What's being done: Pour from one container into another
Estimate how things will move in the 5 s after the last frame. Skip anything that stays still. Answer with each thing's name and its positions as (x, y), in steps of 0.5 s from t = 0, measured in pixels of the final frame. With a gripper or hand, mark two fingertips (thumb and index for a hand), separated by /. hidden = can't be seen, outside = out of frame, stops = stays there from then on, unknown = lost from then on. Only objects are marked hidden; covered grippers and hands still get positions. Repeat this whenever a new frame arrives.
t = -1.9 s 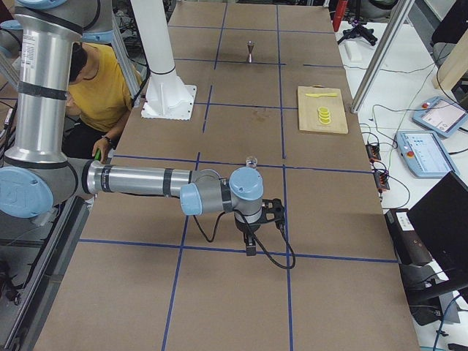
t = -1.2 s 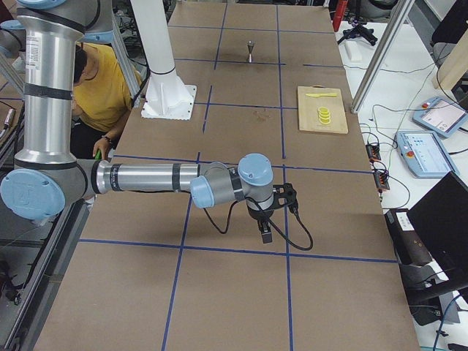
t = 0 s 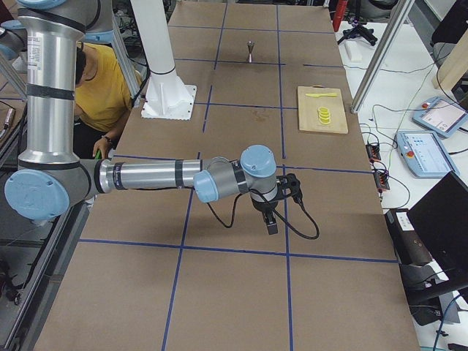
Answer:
green-handled reacher tool: (62, 212) (62, 212) hidden hidden hidden hidden (22, 195) (21, 203) (20, 209) (20, 213) (19, 216)
hand on the left: (75, 107)/(71, 105) (75, 107)/(71, 105) (82, 122)/(78, 122) (95, 148)/(90, 151) outside outside outside outside outside outside outside
robot's left gripper: outside (278, 1)/(273, 6) (269, 14)/(267, 20) (262, 21)/(261, 28) (257, 34)/(256, 42) (256, 41)/(254, 49) (253, 45)/(252, 52) (251, 48)/(250, 55) (251, 50)/(250, 57) (252, 52)/(251, 58) (252, 54)/(251, 58)

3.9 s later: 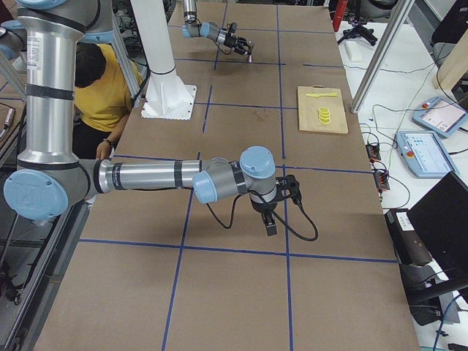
steel jigger: (250, 52) (250, 52) (250, 52) (250, 51) (249, 49) (247, 47) (251, 50) (256, 56) (260, 61) (261, 66) (261, 70)
green-handled reacher tool: (20, 208) (20, 212) (19, 215) (19, 218) hidden hidden hidden hidden hidden hidden hidden
robot's left gripper: (251, 49)/(250, 56) (252, 52)/(251, 57) (252, 53)/(251, 58) (252, 55)/(252, 56) (252, 51)/(252, 52) (250, 49)/(248, 51) (251, 49)/(248, 50) (257, 57)/(253, 57) (262, 69)/(258, 69) (263, 76)/(259, 77) (263, 77)/(259, 78)
robot's right gripper: (265, 208)/(271, 232) (265, 208)/(271, 231) (265, 208)/(271, 231) (265, 208)/(271, 231) (265, 208)/(271, 231) (267, 204)/(274, 228) (269, 203)/(277, 226) (272, 200)/(279, 223) (280, 183)/(286, 206) (275, 153)/(278, 173) (258, 134)/(258, 153)

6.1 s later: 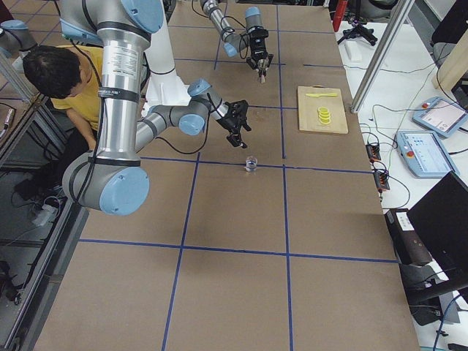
small clear glass cup: (251, 164) (251, 164) (251, 164) (251, 164) (251, 164) (251, 164) (251, 164) (251, 163) (252, 161) (253, 158) (256, 145)
green-handled reacher tool: hidden hidden hidden hidden (94, 163) (94, 163) (94, 164) (93, 165) (91, 167) (89, 169) (85, 174)
hand on the left: (97, 151)/(94, 155) (99, 152)/(95, 157) (98, 153)/(94, 158) (98, 154)/(93, 159) (98, 154)/(93, 160) (98, 155)/(93, 160) (98, 155)/(93, 161) (97, 156)/(92, 161) (96, 156)/(90, 162) (94, 157)/(88, 162) (90, 157)/(84, 163)
robot's right gripper: (250, 132)/(246, 148) (250, 144)/(248, 159) (249, 152)/(247, 167) (249, 156)/(247, 172) (249, 157)/(248, 172) (250, 157)/(249, 171) (253, 158)/(252, 172) (257, 158)/(255, 172) (259, 163)/(258, 170) (260, 157)/(260, 165) (265, 146)/(265, 154)

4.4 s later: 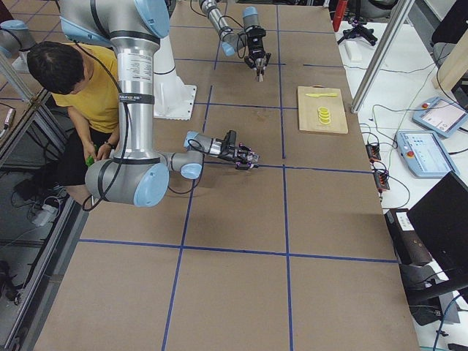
small clear glass cup: (252, 159) (255, 147) (259, 134) (262, 122) (263, 103) (265, 85) (266, 66) (266, 65) stops
green-handled reacher tool: (90, 168) (86, 173) (82, 178) (78, 183) (80, 186) (82, 188) (84, 191) (89, 188) (93, 181) (96, 168) (98, 159)
hand on the left: (94, 157)/(88, 162) (91, 157)/(85, 163) (87, 156)/(81, 163) (84, 156)/(78, 163) (86, 157)/(80, 163) (89, 158)/(83, 164) (93, 159)/(86, 164) (95, 159)/(89, 165) (98, 157)/(92, 163) (99, 145)/(94, 151) (100, 136)/(94, 142)
robot's right gripper: (260, 159)/(259, 166) (264, 147)/(264, 155) (267, 139)/(268, 147) (267, 122)/(270, 128) (268, 92)/(270, 97) (270, 70)/(273, 75) (271, 64)/(274, 67) (270, 67)/(274, 69) (270, 67)/(274, 67) (269, 68)/(273, 68) (266, 69)/(270, 68)

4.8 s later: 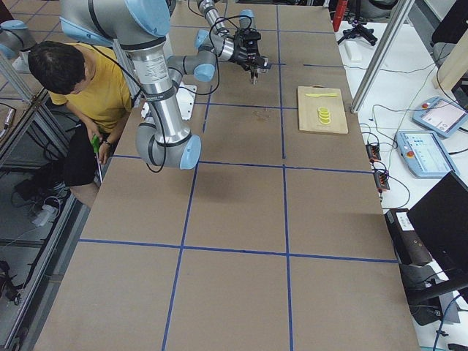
green-handled reacher tool: (98, 159) (97, 157) (97, 153) (98, 151) (98, 150) (98, 152) (97, 151) stops
hand on the left: (100, 137)/(95, 143) (98, 134)/(93, 140) (99, 131)/(94, 138) (99, 130)/(95, 138) (99, 130)/(96, 137) (100, 133)/(96, 141) (99, 133)/(94, 140) (96, 131)/(92, 139) stops
robot's right gripper: (266, 69)/(271, 68) (264, 68)/(268, 67) (263, 65)/(267, 64) (262, 65)/(266, 63) (262, 65)/(266, 62) (264, 64)/(268, 60) stops

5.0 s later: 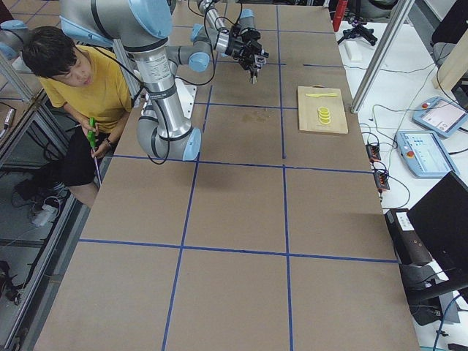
small clear glass cup: (260, 59) (260, 56) (260, 53) (261, 54) (264, 60) (263, 82) (259, 118) (256, 143) (253, 155) (251, 158) (249, 161)
robot's right gripper: (264, 64)/(269, 57) (265, 61)/(269, 55) (265, 57)/(269, 52) (264, 50)/(268, 48) (268, 56)/(272, 58) (268, 78)/(271, 83) (266, 118)/(267, 125) (262, 145)/(263, 152) (258, 154)/(259, 162) (256, 157)/(257, 164) (255, 159)/(257, 167)

